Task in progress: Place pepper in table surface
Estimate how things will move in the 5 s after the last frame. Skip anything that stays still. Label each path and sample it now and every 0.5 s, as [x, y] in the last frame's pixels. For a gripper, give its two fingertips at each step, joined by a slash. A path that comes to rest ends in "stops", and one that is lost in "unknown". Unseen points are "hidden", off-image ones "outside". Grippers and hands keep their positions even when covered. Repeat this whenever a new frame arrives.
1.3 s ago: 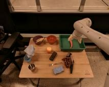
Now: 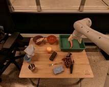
robot's right gripper: [70, 40]/[81, 42] [70, 40]/[81, 42] [69, 39]/[80, 41] [64, 38]/[74, 39] [64, 37]/[74, 39] [65, 37]/[74, 39] [67, 37]/[76, 40] [68, 39]/[77, 42] [69, 40]/[77, 43] [69, 42]/[77, 45] [69, 44]/[76, 47]

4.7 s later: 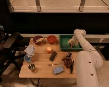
red chili pepper: [71, 44] [71, 44] [72, 43] [71, 41] [71, 37] [73, 39] [73, 39] [74, 42] [78, 51] [80, 58] [80, 59]
robot's right gripper: [69, 43]/[77, 46] [70, 45]/[75, 46] [72, 45]/[73, 46] [72, 43]/[73, 43] [72, 38]/[74, 38] [75, 41]/[77, 41] [75, 41]/[77, 42] [75, 43]/[77, 44] [79, 53]/[81, 54] [80, 60]/[85, 61] [77, 58]/[88, 63]

